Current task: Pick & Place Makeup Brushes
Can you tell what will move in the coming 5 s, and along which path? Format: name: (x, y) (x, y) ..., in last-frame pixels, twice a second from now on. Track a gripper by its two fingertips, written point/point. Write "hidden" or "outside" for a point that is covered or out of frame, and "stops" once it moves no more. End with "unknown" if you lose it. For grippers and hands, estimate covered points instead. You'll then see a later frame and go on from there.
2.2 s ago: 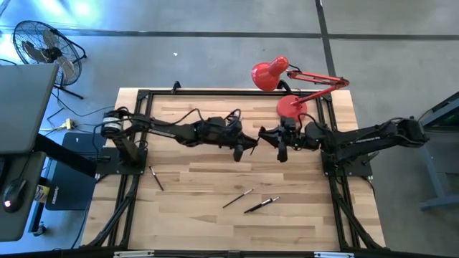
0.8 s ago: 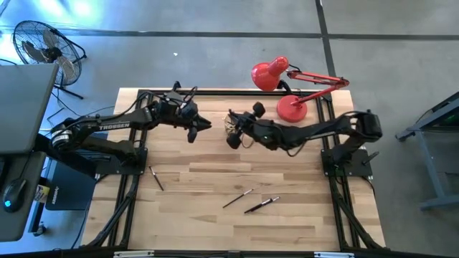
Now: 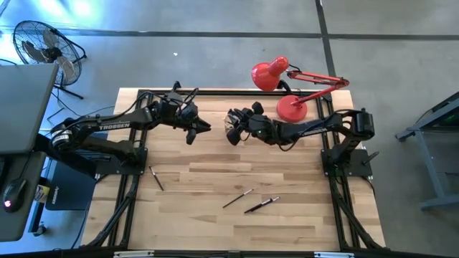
dark-tipped makeup brush: (156, 178) (156, 178) (156, 178) (156, 178) (156, 178) (156, 178) hidden hidden hidden hidden (207, 188)
robot's left gripper: (211, 126)/(211, 129) (211, 126)/(211, 129) (211, 126)/(211, 129) (209, 125)/(210, 127) (209, 139)/(209, 139) (197, 168)/(197, 168) (176, 181)/(176, 181) (161, 182)/(167, 182) (155, 185)/(162, 184) (165, 182)/(165, 182) (195, 185)/(195, 185)
robot's right gripper: (229, 116)/(231, 113) (232, 121)/(234, 119) (234, 122)/(236, 120) (255, 126)/(257, 123) (265, 149)/(265, 149) (264, 159)/(264, 159) (264, 165)/(264, 165) (264, 165)/(264, 165) (262, 165)/(262, 165) (259, 164)/(259, 164) (253, 164)/(253, 163)

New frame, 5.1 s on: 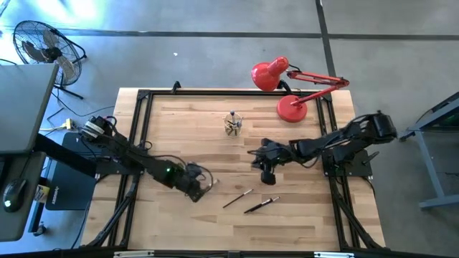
robot's left gripper: (197, 185)/(197, 185) (202, 179)/(202, 179) (200, 190)/(200, 190) (180, 203)/(180, 203) (179, 209)/(179, 209) (179, 209)/(179, 209) (179, 208)/(179, 208) (179, 208)/(179, 208) (180, 208)/(180, 208) (186, 199)/(188, 204) (202, 190)/(202, 199)
robot's right gripper: (251, 167)/(251, 165) (240, 185)/(239, 181) (243, 186)/(242, 183) (224, 191)/(224, 191) (228, 197)/(228, 192) (230, 200)/(230, 195) (229, 204)/(228, 199) (229, 204)/(229, 199) (229, 201)/(229, 200) (233, 201)/(233, 201) (229, 194)/(229, 194)

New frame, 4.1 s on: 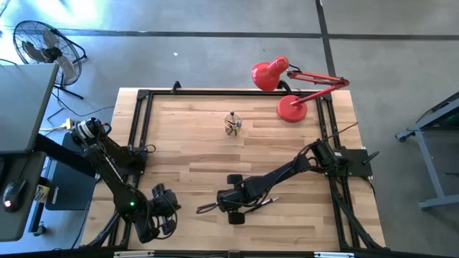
dark-tipped makeup brush: hidden hidden hidden hidden hidden hidden hidden (221, 178) (238, 160) (242, 153) (243, 154)
robot's left gripper: (181, 208)/(181, 208) (189, 195)/(190, 203) (203, 188)/(204, 197) (204, 184)/(204, 193) (202, 192)/(202, 193) (199, 191)/(199, 191) (199, 190)/(199, 191) (222, 185)/(222, 186) (241, 162)/(241, 163) (248, 156)/(248, 157) (248, 157)/(248, 158)
robot's right gripper: (229, 201)/(229, 201) (234, 200)/(234, 200) (228, 193)/(228, 193) (222, 195)/(222, 195) (220, 195)/(220, 195) (227, 196)/(229, 189) (246, 182)/(247, 175) (256, 173)/(257, 169) (260, 160)/(261, 157) (250, 151)/(251, 147) (249, 148)/(249, 144)

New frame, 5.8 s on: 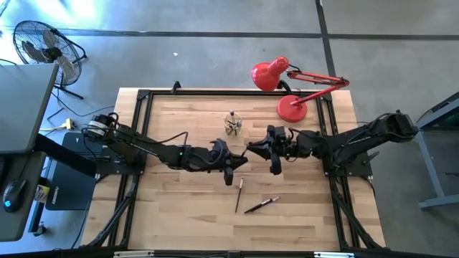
dark-tipped makeup brush: (243, 154) (244, 160) (245, 166) (245, 166) (245, 163) (237, 155) (236, 128) (235, 116) (236, 118) stops
robot's left gripper: (248, 160)/(248, 160) (247, 163)/(248, 165) (248, 165)/(248, 167) (248, 164)/(248, 165) (246, 162)/(247, 162) (241, 153)/(241, 154) (240, 126)/(240, 126) (237, 107)/(237, 108) (239, 115)/(239, 116) stops
robot's right gripper: (248, 147)/(248, 146) (248, 152)/(248, 152) (248, 159)/(248, 159) (248, 159)/(248, 159) (249, 161)/(248, 157) (249, 158)/(250, 151) (250, 142)/(253, 136) (253, 129)/(257, 124) (253, 126)/(258, 122) stops

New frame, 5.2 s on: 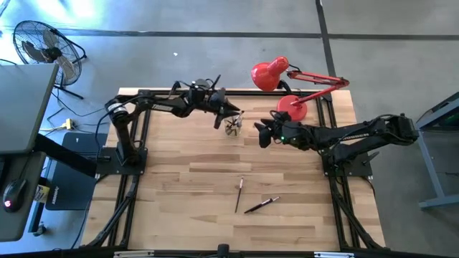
thin brown-tipped makeup brush: (239, 195) (239, 195) (239, 195) (239, 195) (239, 195) (239, 195) (239, 195) (239, 195) (248, 202) (252, 206) (252, 206)
robot's left gripper: (240, 111)/(240, 115) (245, 120)/(245, 120) (247, 146)/(247, 146) (237, 167)/(237, 167) (243, 166)/(244, 168) (243, 173)/(246, 175) (241, 173)/(245, 176) (242, 175)/(245, 178) (242, 174)/(245, 177) (245, 182)/(248, 185) (233, 189)/(235, 193)
robot's right gripper: (255, 124)/(260, 121) (259, 138)/(264, 134) (267, 157)/(267, 157) (267, 162)/(267, 161) (267, 163)/(268, 163) (268, 163)/(269, 162) (268, 162)/(268, 162) (268, 163)/(268, 162) (268, 163)/(268, 163) (275, 166)/(275, 166) (274, 175)/(274, 175)

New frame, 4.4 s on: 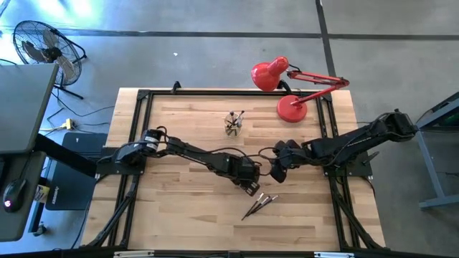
thin brown-tipped makeup brush: (252, 206) (252, 206) (252, 206) (252, 206) (252, 206) (252, 206) (252, 206) (252, 205) (255, 194) (257, 182) (256, 178)
robot's left gripper: (245, 179)/(248, 182) (235, 186)/(237, 189) (225, 195)/(225, 196) (214, 209)/(214, 209) (228, 209)/(228, 209) (232, 207)/(232, 207) (233, 208)/(233, 208) (233, 208)/(233, 208) (237, 203)/(238, 203) (243, 185)/(245, 193) (242, 170)/(243, 178)
robot's right gripper: (270, 163)/(270, 163) (276, 173)/(276, 172) (267, 175)/(267, 175) (260, 178)/(260, 178) (266, 189)/(265, 188) (268, 193)/(266, 190) (265, 194)/(263, 191) (265, 195)/(264, 193) (266, 188)/(266, 188) (269, 179)/(269, 179) (262, 167)/(262, 167)

